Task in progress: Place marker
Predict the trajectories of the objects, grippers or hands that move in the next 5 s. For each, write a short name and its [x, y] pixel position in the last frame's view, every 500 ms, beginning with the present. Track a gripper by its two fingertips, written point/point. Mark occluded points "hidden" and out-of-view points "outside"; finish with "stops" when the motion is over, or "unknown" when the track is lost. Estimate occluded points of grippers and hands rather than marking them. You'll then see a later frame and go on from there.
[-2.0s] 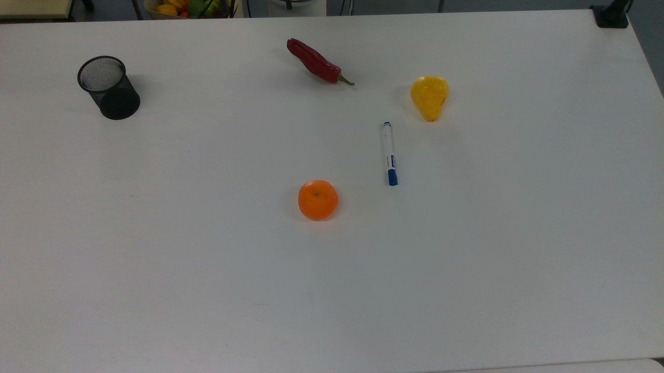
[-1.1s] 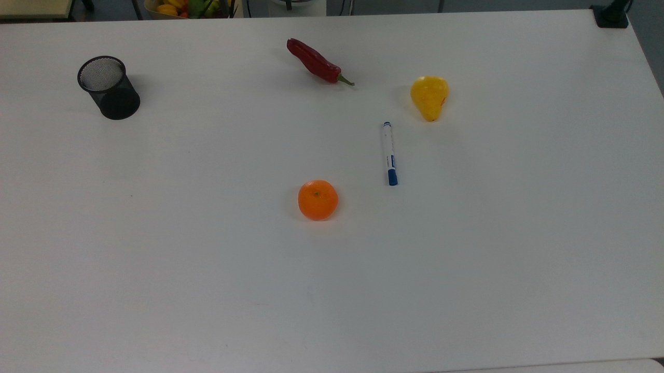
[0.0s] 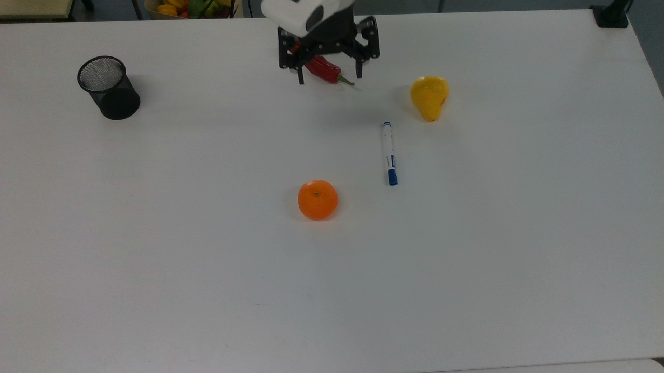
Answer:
white marker with blue cap: [390, 153] [390, 153] [390, 153] [390, 153] [390, 153] [387, 154] [382, 153] [371, 142] [360, 101] [337, 51] [284, 7]
black two-finger gripper: [302, 83]/[359, 77] [334, 117]/[385, 113] [350, 149]/[398, 148] [360, 158]/[406, 156] [368, 161]/[401, 159] [375, 163]/[393, 161] [377, 161]/[388, 160] [366, 150]/[378, 150] [352, 111]/[365, 112] [331, 62]/[344, 61] [301, 24]/[315, 23]

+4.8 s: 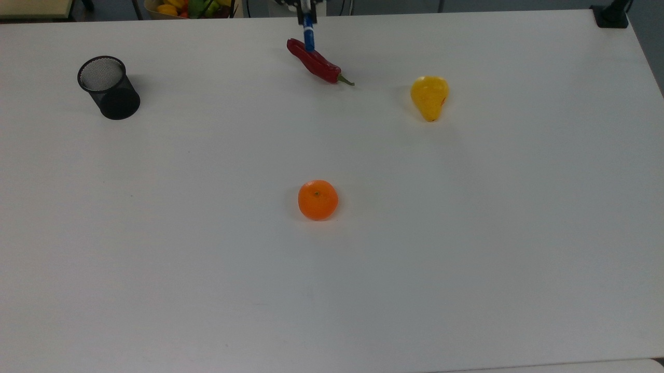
white marker with blue cap: [306, 11] [255, 1] [207, 0] [146, 3] [100, 28] [74, 49] [75, 59] [83, 69] [90, 75] [93, 75] [96, 75]
black two-finger gripper: [301, 24]/[315, 23] outside outside [136, 13]/[147, 18] [89, 32]/[101, 37] [62, 52]/[74, 57] [62, 62]/[74, 68] [70, 72]/[82, 77] [77, 77]/[89, 83] [80, 77]/[92, 82] [78, 75]/[96, 82]

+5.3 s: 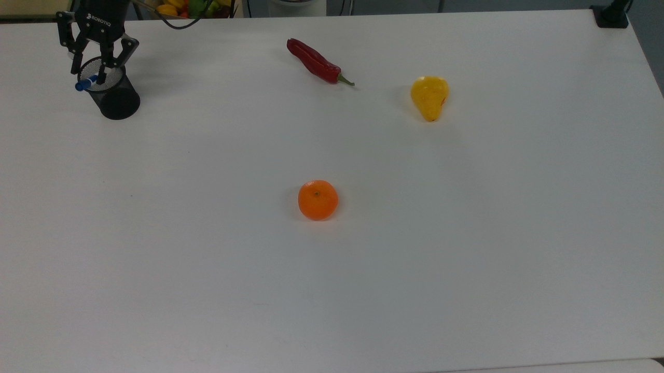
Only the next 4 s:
black two-finger gripper: [74, 73]/[101, 83] [65, 65]/[110, 82] [55, 58]/[104, 80] [25, 30]/[75, 53] outside outside outside outside [281, 9]/[344, 0]

